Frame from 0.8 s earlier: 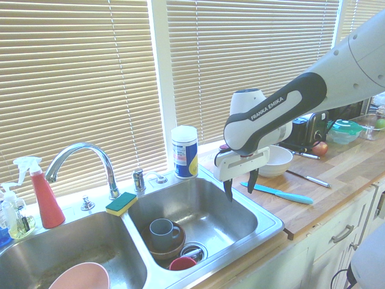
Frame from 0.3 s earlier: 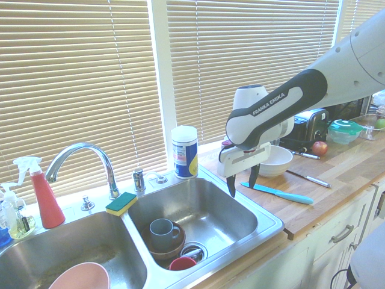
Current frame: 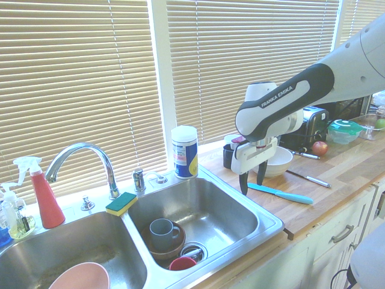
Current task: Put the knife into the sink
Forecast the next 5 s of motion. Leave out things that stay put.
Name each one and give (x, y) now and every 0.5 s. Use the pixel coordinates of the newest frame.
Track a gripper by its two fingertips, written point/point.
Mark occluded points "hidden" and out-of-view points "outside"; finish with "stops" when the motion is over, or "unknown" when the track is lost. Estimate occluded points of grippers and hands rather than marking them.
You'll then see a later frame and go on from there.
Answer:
blue knife: (277, 193) (277, 193) (277, 193) (277, 193) (277, 193) (278, 194) (278, 187) (266, 179) (234, 181) (205, 189) (198, 218)
robot gripper: (245, 195)/(259, 185) (265, 198)/(276, 187) (274, 203)/(284, 192) (276, 203)/(287, 193) (279, 202)/(287, 194) (282, 201)/(287, 195) (282, 193)/(287, 188) (270, 185)/(275, 181) (234, 185)/(240, 182) (202, 192)/(209, 189) (194, 221)/(200, 218)

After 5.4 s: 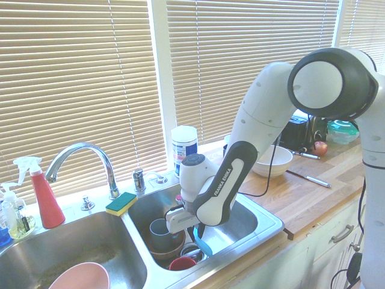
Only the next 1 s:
robot gripper: (194, 242)/(200, 238) (193, 247)/(199, 244) (192, 251)/(199, 248)

